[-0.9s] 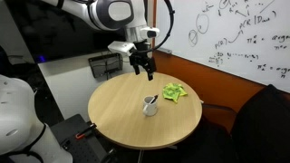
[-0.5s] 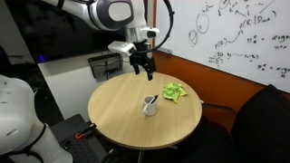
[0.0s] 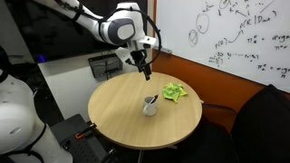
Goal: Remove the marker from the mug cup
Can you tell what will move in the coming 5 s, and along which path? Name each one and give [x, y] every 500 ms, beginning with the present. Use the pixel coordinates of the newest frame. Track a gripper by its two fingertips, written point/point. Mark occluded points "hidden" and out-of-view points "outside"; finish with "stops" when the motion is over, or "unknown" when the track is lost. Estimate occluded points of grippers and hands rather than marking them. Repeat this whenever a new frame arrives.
black and white marker: [151, 102] [151, 102] [151, 102] [151, 102] [151, 102] [151, 102] [151, 102] [151, 102] [151, 100] [148, 95] [138, 90]
gripper: [148, 79]/[141, 72] [153, 92]/[148, 84] [154, 94]/[152, 90] [154, 96]/[151, 92] [151, 99]/[149, 95] [150, 101]/[148, 97] [153, 103]/[151, 99] [154, 103]/[153, 100] [154, 99]/[153, 98] [155, 87]/[154, 86] [139, 80]/[138, 79]

